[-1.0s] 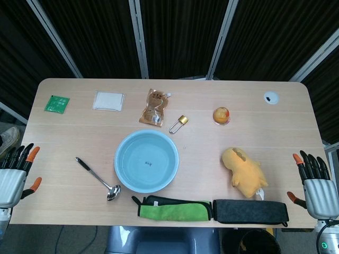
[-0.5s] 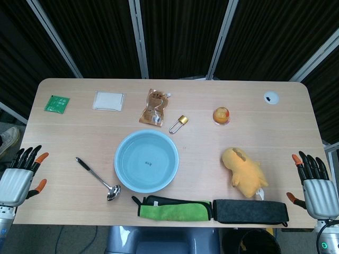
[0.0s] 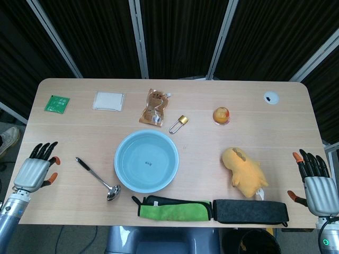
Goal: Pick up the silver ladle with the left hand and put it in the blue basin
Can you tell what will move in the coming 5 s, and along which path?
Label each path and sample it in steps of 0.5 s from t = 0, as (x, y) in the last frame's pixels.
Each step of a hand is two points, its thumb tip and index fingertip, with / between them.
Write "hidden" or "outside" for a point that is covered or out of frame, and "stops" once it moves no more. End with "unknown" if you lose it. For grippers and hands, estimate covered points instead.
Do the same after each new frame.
silver ladle with black handle: (101, 181) (101, 181) (101, 181) (101, 181) (101, 180) (103, 180) (104, 187) (106, 193) (115, 197) (118, 183) (128, 173)
left robot hand: (56, 174)/(59, 163) (74, 171)/(76, 164) (82, 175)/(84, 166) (88, 175)/(91, 166) (91, 174)/(92, 169) (89, 177)/(90, 173) (86, 187)/(87, 183) (87, 191)/(88, 188) (95, 193)/(96, 189) (99, 180)/(99, 176) (109, 170)/(110, 166)
right robot hand: (289, 192)/(294, 153) (292, 190)/(298, 151) (295, 190)/(302, 151) (296, 189)/(304, 150) (297, 187)/(306, 148) (297, 188)/(304, 149) (294, 190)/(301, 150) (293, 190)/(299, 151) (293, 192)/(300, 153) (294, 192)/(302, 152) (295, 192)/(303, 152)

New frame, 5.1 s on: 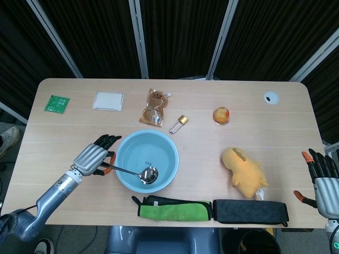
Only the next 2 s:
silver ladle with black handle: (129, 171) (133, 170) (131, 168) (124, 164) (124, 162)
left robot hand: (111, 169)/(112, 165) (116, 167)/(117, 163) (115, 166)/(115, 162) (108, 163)/(108, 158) (107, 160)/(107, 156)

